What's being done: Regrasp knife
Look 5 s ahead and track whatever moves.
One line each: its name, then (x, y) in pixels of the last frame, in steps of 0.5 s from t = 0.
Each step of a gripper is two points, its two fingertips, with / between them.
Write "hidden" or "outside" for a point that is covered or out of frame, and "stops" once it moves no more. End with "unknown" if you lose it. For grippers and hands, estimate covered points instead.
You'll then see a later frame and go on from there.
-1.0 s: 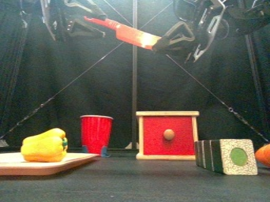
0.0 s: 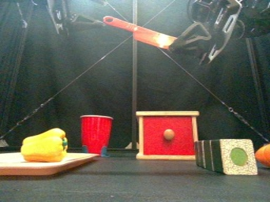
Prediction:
red plastic knife: (146, 35) (146, 38) (146, 40) (144, 43) (134, 50) (123, 57) (121, 57) (121, 57) (121, 57) (121, 58) (118, 65)
left gripper: (106, 3)/(104, 24) (99, 15)/(97, 33) (92, 26)/(90, 41) (85, 34)/(84, 47) (78, 30)/(83, 43) (71, 25)/(81, 40) (75, 34)/(71, 49) (80, 43)/(76, 50) (85, 48)/(81, 51) (87, 50)/(84, 52) (84, 59)/(81, 60)
right gripper: (169, 48)/(171, 49) (168, 50)/(171, 51) (168, 52)/(171, 53) (166, 55)/(169, 57) (158, 62)/(161, 63) (150, 69)/(153, 70) (149, 69)/(152, 70) (149, 69)/(152, 70) (149, 69)/(152, 70) (149, 70)/(152, 71) (147, 74)/(151, 76)

